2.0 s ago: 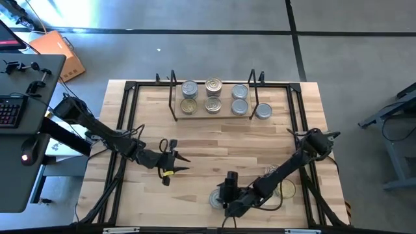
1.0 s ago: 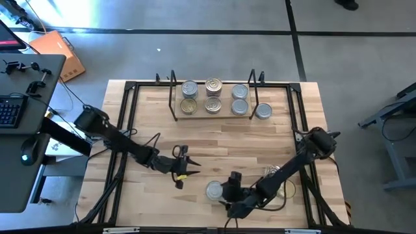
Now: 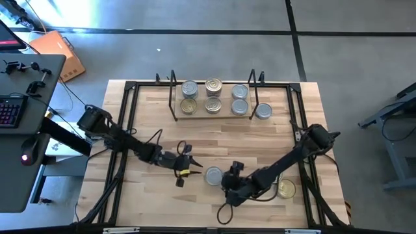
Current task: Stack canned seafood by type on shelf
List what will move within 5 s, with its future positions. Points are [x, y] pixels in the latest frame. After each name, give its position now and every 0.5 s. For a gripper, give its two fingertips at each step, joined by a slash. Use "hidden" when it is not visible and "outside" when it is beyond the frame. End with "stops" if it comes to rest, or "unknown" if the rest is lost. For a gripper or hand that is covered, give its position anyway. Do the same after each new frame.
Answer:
silver can with blue label: [214, 176] [214, 176] [214, 176] [215, 173] [215, 168] [213, 168] [211, 168] [209, 169] [208, 171] [207, 172] [203, 167]
robot's left gripper: [203, 168]/[202, 173] [203, 169]/[202, 174] [207, 172]/[206, 176] [208, 169]/[207, 174] [202, 164]/[202, 168] [202, 164]/[201, 169] [204, 163]/[204, 167] [205, 164]/[205, 164] stops
robot's right gripper: [222, 188]/[225, 174] [219, 186]/[223, 171] [214, 182]/[217, 167] [212, 179]/[217, 165] [216, 176]/[222, 163] [216, 177]/[219, 163] [214, 177]/[218, 162] [212, 177]/[216, 162] stops

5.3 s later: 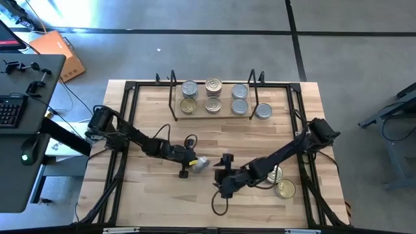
silver can with blue label: [201, 164] hidden hidden hidden [209, 181] [209, 181] [205, 179] [203, 175] [202, 171] [204, 172] [205, 172]
robot's left gripper: [202, 162]/[201, 162] [202, 162]/[202, 162] [194, 159]/[194, 159] [188, 165]/[188, 165] [189, 172]/[189, 172] [198, 178]/[198, 178] [200, 173]/[200, 173] [199, 171]/[199, 171] [200, 166]/[200, 166] [193, 163]/[193, 163] [191, 167]/[191, 167]
robot's right gripper: [213, 182]/[214, 166] [208, 179]/[205, 164] [208, 173]/[201, 163] [209, 168]/[209, 167] [209, 174]/[209, 174] [221, 184]/[221, 182] [212, 182]/[213, 179] [203, 177]/[205, 174] [199, 172]/[200, 169] [200, 171]/[202, 168] [210, 181]/[214, 170]

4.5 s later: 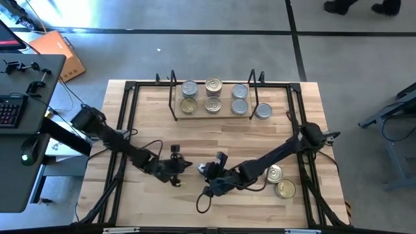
silver can with blue label: [204, 172] [205, 172] [204, 170] [201, 166] [202, 167] [205, 169] [205, 169] [207, 172] [212, 178] [216, 181] [212, 178]
robot's left gripper: [193, 163]/[193, 163] [191, 167]/[191, 167] [198, 175]/[198, 175] [188, 163]/[188, 165] [194, 161]/[193, 167] [194, 170]/[193, 176] [196, 157]/[195, 169] [205, 163]/[202, 175] [210, 169]/[206, 181] [212, 174]/[208, 187] [209, 170]/[207, 182]
robot's right gripper: [200, 171]/[202, 168] [210, 181]/[214, 170] [214, 175]/[220, 166] [218, 183]/[222, 172] [208, 177]/[214, 167] [223, 174]/[230, 166] [220, 178]/[227, 169] [220, 183]/[226, 173] [212, 187]/[217, 176] [214, 184]/[220, 173] [217, 185]/[222, 175]

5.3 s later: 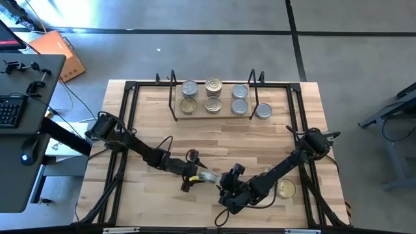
silver can with blue label: [207, 177] [201, 174] [198, 172] [200, 172] [208, 173] [205, 175] [202, 173] [197, 168] [193, 163] [195, 166] [197, 166]
robot's left gripper: [208, 169]/[205, 181] [203, 172]/[201, 179] [201, 171]/[199, 175] [200, 170]/[199, 175] [197, 169]/[195, 179] [199, 165]/[197, 176] [203, 171]/[200, 181] [201, 175]/[200, 181] [191, 160]/[190, 165] [194, 162]/[193, 167] [195, 162]/[195, 167]
robot's right gripper: [217, 185]/[222, 174] [217, 185]/[223, 174] [204, 178]/[209, 166] [200, 174]/[201, 168] [211, 174]/[214, 169] [213, 176]/[215, 170] [206, 179]/[207, 172] [205, 180]/[207, 173] [209, 175]/[213, 165] [197, 172]/[198, 160] [195, 170]/[196, 160]

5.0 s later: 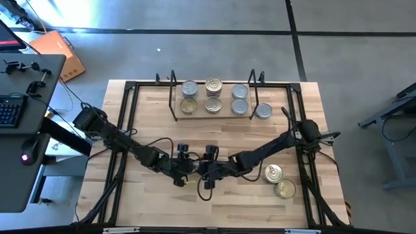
silver can with blue label: [197, 166] [204, 160] [214, 134] [223, 104] hidden hidden hidden [241, 90] hidden hidden [237, 88]
robot's left gripper: [195, 162]/[195, 167] [195, 161]/[195, 167] [187, 158]/[187, 166] [191, 163]/[191, 171] [192, 163]/[192, 171] [192, 163]/[192, 171] [192, 163]/[192, 171] [193, 162]/[193, 170] [196, 158]/[196, 166] [194, 149]/[195, 156] [194, 148]/[195, 155]
robot's right gripper: [195, 170]/[196, 160] [196, 167]/[196, 162] [213, 143]/[214, 138] [225, 97]/[227, 92] [237, 93]/[238, 89] [235, 95]/[237, 89] [231, 97]/[233, 89] [231, 124]/[233, 117] [239, 92]/[239, 92] [240, 87]/[240, 87] [235, 86]/[235, 86]

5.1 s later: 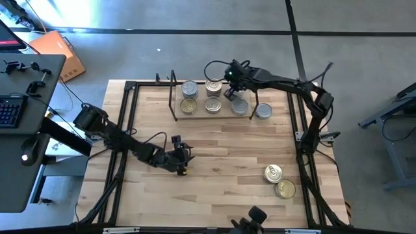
pale gold pull-tab can: [274, 174] [274, 174] hidden hidden hidden hidden [217, 152] [216, 151] [215, 151] [206, 168] [207, 166]
robot's left gripper: [194, 148]/[195, 156] [193, 150]/[194, 158] [194, 154]/[195, 162] [196, 160]/[197, 168] [197, 160]/[197, 168] [196, 161]/[197, 169] [198, 162]/[198, 171] [212, 149]/[212, 155] [214, 148]/[214, 148] [207, 163]/[207, 163] [208, 157]/[208, 157]
robot's right gripper: [234, 84]/[234, 84] [234, 108]/[234, 108] [258, 168]/[258, 168] [268, 171]/[268, 171] [258, 172]/[258, 172] [255, 177]/[255, 177] [218, 161]/[218, 161] [230, 165]/[230, 165] [225, 172]/[225, 172] [219, 175]/[219, 175] [219, 175]/[219, 175]

